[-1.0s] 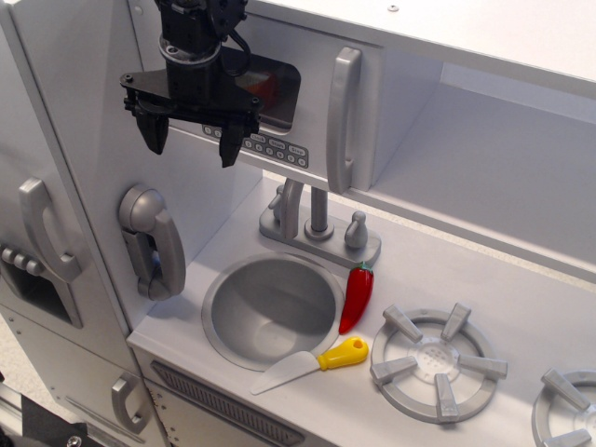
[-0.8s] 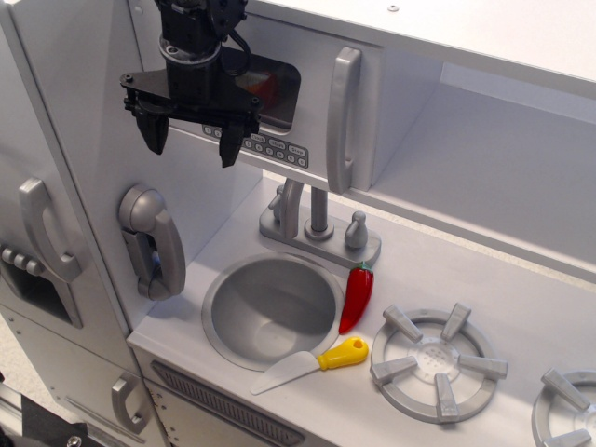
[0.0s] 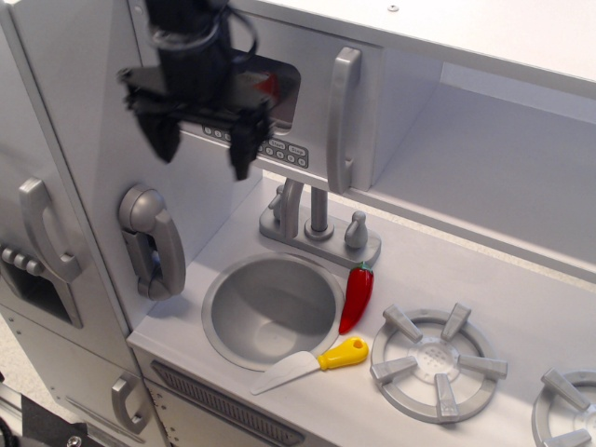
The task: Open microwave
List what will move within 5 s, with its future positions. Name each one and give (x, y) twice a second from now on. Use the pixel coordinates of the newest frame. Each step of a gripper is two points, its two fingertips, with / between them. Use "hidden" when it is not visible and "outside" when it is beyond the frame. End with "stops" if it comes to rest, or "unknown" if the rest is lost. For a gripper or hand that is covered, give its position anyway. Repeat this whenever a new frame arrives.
white microwave door: (263, 96) (263, 96) (263, 96) (252, 107) (242, 117) (231, 128) (226, 132) (221, 133) (219, 134) (213, 135) (143, 147)
black robot gripper: (168, 162)/(241, 179) (234, 126)/(311, 142) (280, 101)/(355, 114) (260, 118)/(325, 133) (240, 136)/(294, 152) (220, 154)/(264, 171) (253, 175)/(310, 197) (300, 197)/(376, 223) (318, 188)/(402, 213) (285, 147)/(361, 163) (189, 160)/(260, 177)

